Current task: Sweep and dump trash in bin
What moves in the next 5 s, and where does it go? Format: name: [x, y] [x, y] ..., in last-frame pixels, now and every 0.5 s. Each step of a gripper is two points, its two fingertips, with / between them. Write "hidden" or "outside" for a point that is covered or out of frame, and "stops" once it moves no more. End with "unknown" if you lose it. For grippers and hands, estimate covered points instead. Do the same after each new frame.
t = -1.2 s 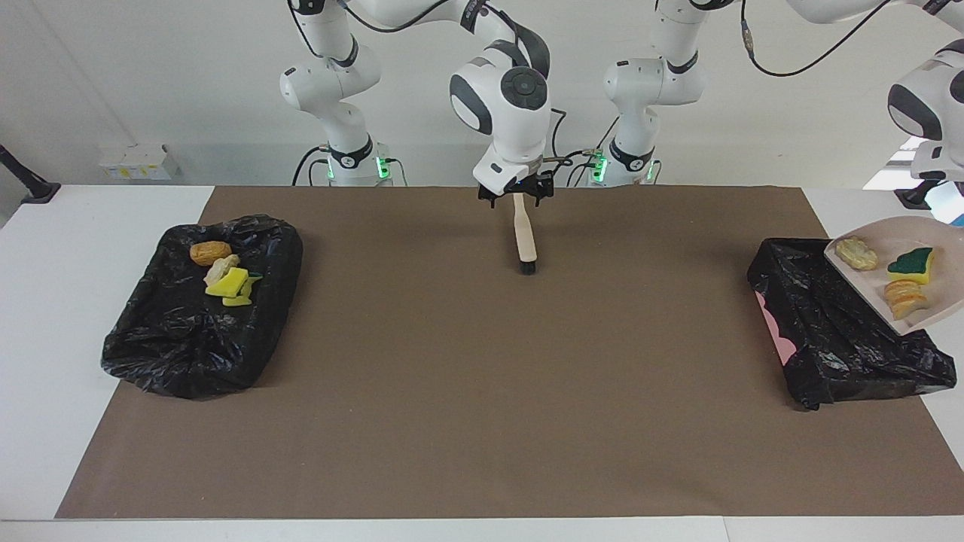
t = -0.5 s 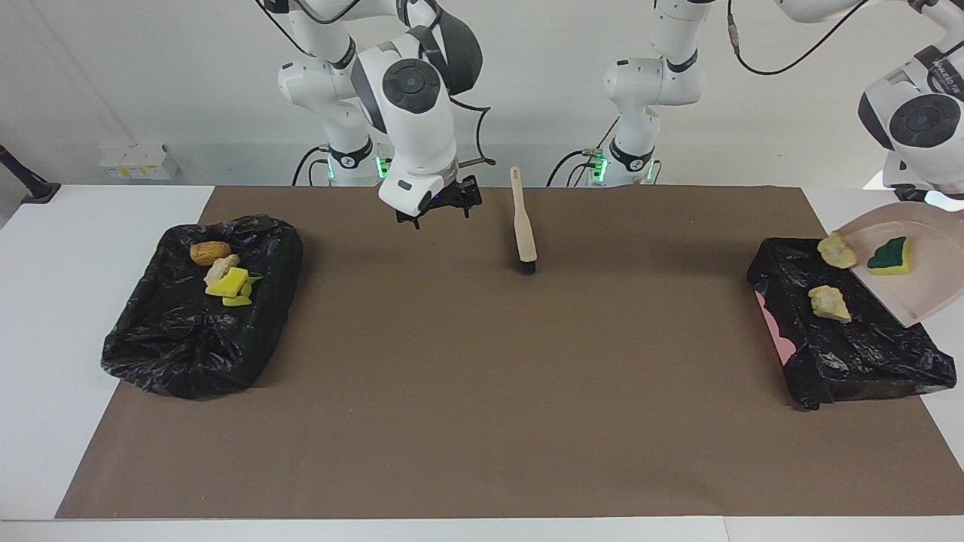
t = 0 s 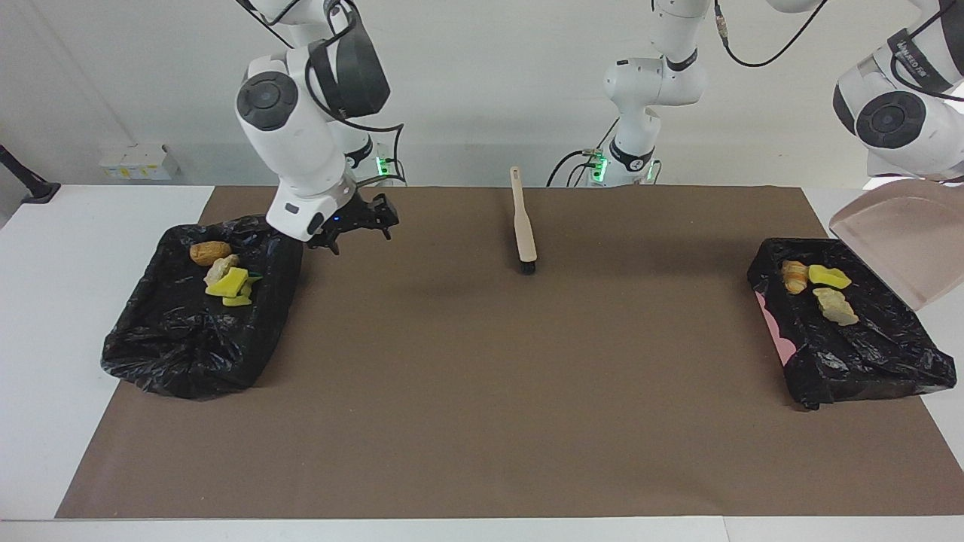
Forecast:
beige dustpan: [908, 235] [866, 226] [751, 261] [676, 303] [617, 328] [564, 346] [545, 353] stops
robot's left gripper: outside [933, 156]/[950, 166] [768, 196]/[784, 202] [676, 238]/[692, 240] [576, 291]/[590, 292] [548, 293]/[561, 294] [539, 300]/[552, 301] [530, 297]/[555, 299] [556, 293]/[599, 293] [662, 260]/[712, 258] [733, 203]/[787, 206]
robot's right gripper: [342, 250]/[389, 236] [270, 259]/[319, 253] [240, 251]/[291, 250] [245, 216]/[299, 215] [246, 211]/[300, 212] [244, 211]/[297, 212] [242, 211]/[296, 212] [245, 209]/[299, 210] [238, 201]/[293, 203] stops

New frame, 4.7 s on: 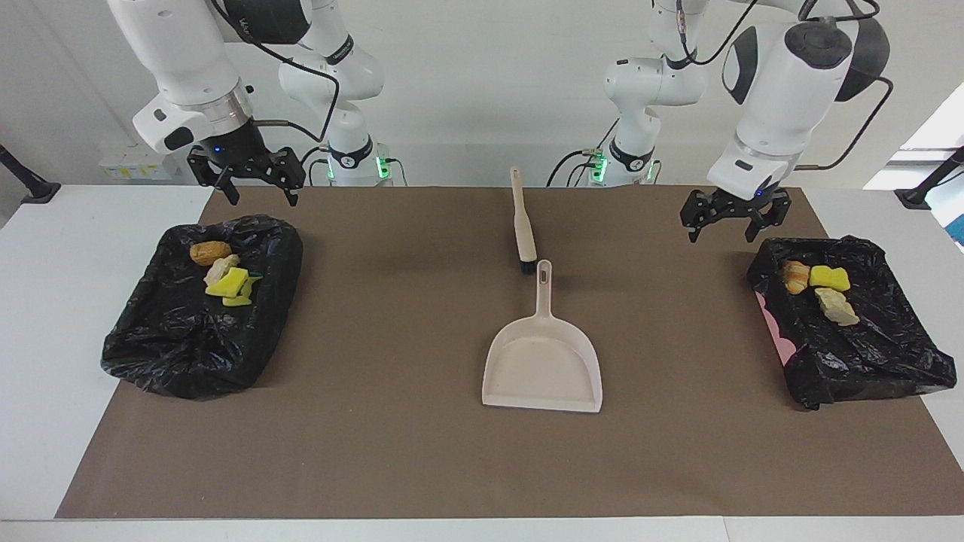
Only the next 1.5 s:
robot's left gripper: [696, 238]/[748, 237] [755, 180]/[812, 183] [763, 177]/[820, 181] [751, 174]/[807, 179]

